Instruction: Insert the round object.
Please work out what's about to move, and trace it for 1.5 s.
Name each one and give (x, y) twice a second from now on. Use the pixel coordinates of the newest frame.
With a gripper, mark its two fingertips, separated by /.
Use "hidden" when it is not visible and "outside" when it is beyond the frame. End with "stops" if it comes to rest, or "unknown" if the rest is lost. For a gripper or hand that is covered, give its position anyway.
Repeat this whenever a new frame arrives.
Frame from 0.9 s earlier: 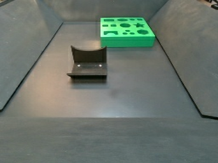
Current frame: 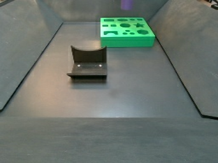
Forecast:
purple cylinder: (127, 0) (129, 8) (128, 12) (128, 17)
robot gripper: outside (123, 4)/(136, 4) (122, 10)/(135, 10) (121, 16)/(135, 16)

